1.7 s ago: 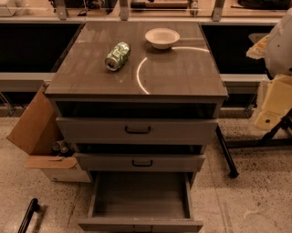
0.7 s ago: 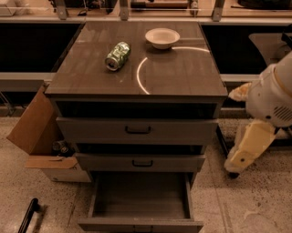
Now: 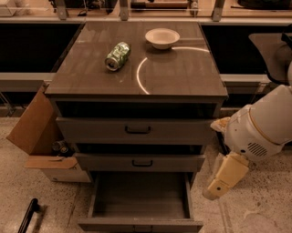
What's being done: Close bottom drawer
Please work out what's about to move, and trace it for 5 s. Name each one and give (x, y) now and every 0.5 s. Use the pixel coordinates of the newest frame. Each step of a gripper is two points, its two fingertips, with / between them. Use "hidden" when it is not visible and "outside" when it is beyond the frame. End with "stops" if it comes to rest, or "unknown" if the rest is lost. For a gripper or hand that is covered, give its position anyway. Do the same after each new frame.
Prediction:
robot gripper with yellow fingers: (211, 126)/(207, 196) (196, 141)/(199, 207) (181, 158)/(187, 219) (170, 171)/(177, 228) (169, 173)/(176, 229) (161, 180)/(169, 231) (158, 185)/(167, 231) (158, 190)/(167, 231) (158, 192)/(167, 231) (162, 203)/(167, 231) (166, 217)/(167, 225)

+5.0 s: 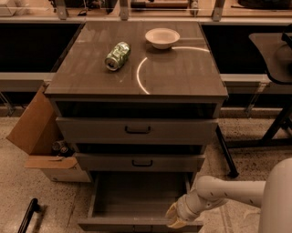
grey drawer with black handle: (141, 202) (141, 202) (141, 202) (141, 202) (142, 198) (142, 193) (142, 191) (142, 188) (142, 185) (142, 181) (142, 178)
robot gripper with yellow fingers: (166, 217)/(167, 225) (170, 224)/(172, 229) (172, 230)/(173, 231) (172, 231)/(173, 231) (171, 229)/(172, 230) (169, 224)/(171, 227) (169, 222)/(170, 226) (168, 219)/(169, 222) (166, 212)/(168, 215) (165, 203)/(167, 206) (166, 196)/(167, 199)

